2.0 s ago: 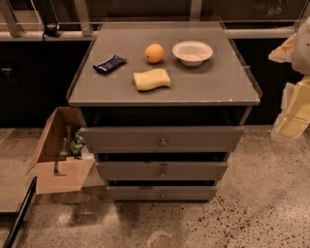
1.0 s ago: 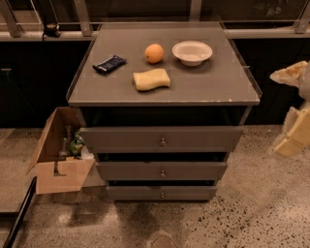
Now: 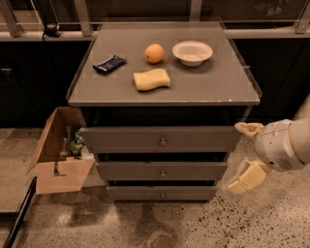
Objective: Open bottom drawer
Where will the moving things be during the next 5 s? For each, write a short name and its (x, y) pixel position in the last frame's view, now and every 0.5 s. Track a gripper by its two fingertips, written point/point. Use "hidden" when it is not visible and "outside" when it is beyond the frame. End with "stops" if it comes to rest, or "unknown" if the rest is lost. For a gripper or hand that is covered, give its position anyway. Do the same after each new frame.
robot gripper with yellow fingers: (235, 126)/(226, 189) (232, 134)/(218, 194) (228, 142)/(209, 199) (215, 152)/(197, 202) (206, 163)/(192, 204) (199, 173)/(189, 200) (193, 183)/(191, 187) (193, 184)/(192, 188) (191, 190)/(190, 193) (187, 193)/(186, 195) (185, 194)/(184, 197)

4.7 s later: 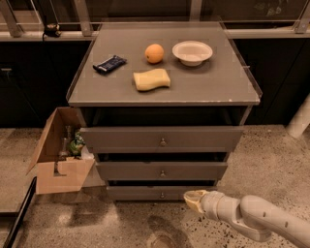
robot gripper with yellow fingers: (185, 194)/(184, 196) (185, 195)/(184, 197) (184, 196)/(183, 199) (183, 198)/(182, 200) (183, 196)/(182, 199) (182, 193)/(181, 195) (182, 191)/(180, 193) (182, 190)/(180, 191) (180, 187)/(178, 189) (181, 181)/(179, 183) (179, 180)/(178, 182)

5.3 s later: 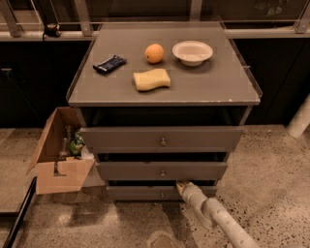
grey drawer with small knob: (162, 187) (162, 187) (162, 187) (162, 187) (162, 188) (162, 189) (162, 189) (162, 190) (162, 192) (162, 194) (162, 197)
robot gripper with yellow fingers: (179, 180)/(177, 182) (178, 180)/(176, 182) (178, 180)/(176, 182) (178, 180)/(176, 182) (178, 181)/(176, 183) (178, 181)/(177, 184) (179, 181)/(177, 184) (182, 182)/(180, 184) (182, 185)/(180, 187) (182, 188)/(180, 190) (182, 192)/(181, 195)

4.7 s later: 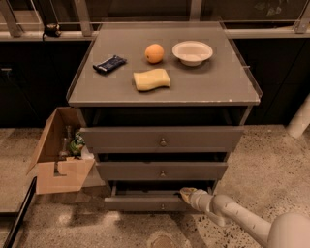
grey drawer with small knob: (162, 195) (162, 198) (162, 201) (162, 202) (163, 205) (163, 207) (163, 209) stops
robot gripper with yellow fingers: (182, 189)/(180, 191) (183, 194)/(182, 196) (184, 199)/(183, 201) (183, 200)/(182, 202) (183, 203)/(182, 206) (183, 206)/(182, 208) (183, 209)/(182, 211) (184, 210)/(183, 213) (183, 211)/(182, 213) stops

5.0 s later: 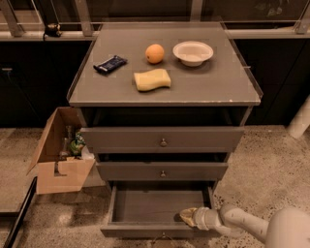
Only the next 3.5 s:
robot gripper with yellow fingers: (181, 212)/(180, 214) (180, 212)/(179, 214) (181, 208)/(177, 216) (185, 201)/(174, 218) (188, 196)/(173, 219) (188, 195)/(173, 219) (189, 195)/(173, 221) (189, 194)/(173, 223)

